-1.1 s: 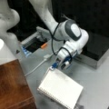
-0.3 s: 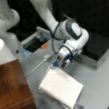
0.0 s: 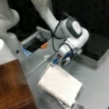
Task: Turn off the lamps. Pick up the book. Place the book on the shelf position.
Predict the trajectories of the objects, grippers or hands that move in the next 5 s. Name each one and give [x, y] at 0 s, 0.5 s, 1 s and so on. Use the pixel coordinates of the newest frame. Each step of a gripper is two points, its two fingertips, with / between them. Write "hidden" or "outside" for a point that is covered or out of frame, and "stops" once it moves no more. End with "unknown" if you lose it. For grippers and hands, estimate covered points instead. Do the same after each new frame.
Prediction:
white spiral notebook: [60, 84] [58, 80] [57, 73] [55, 66] [51, 58] [44, 49] [34, 41] [24, 41] [14, 42] [5, 49] [1, 56]
gripper: [51, 65]/[51, 66] [51, 61]/[50, 61] [50, 53]/[49, 54] [48, 45]/[48, 46] [46, 36]/[45, 36] [41, 24]/[40, 25] [31, 13]/[31, 14] [21, 9]/[21, 10] [11, 14]/[11, 14] [3, 20]/[3, 21] outside

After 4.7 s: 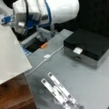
white spiral notebook: [2, 52] [0, 58] [0, 64] [1, 67] [1, 68] [2, 69] stops
gripper: [0, 22]/[1, 23] outside outside outside outside outside/[2, 43] [16, 27]/[19, 34] [27, 25]/[32, 30] [41, 35]/[50, 35] [47, 40]/[59, 34] [53, 44]/[64, 36]

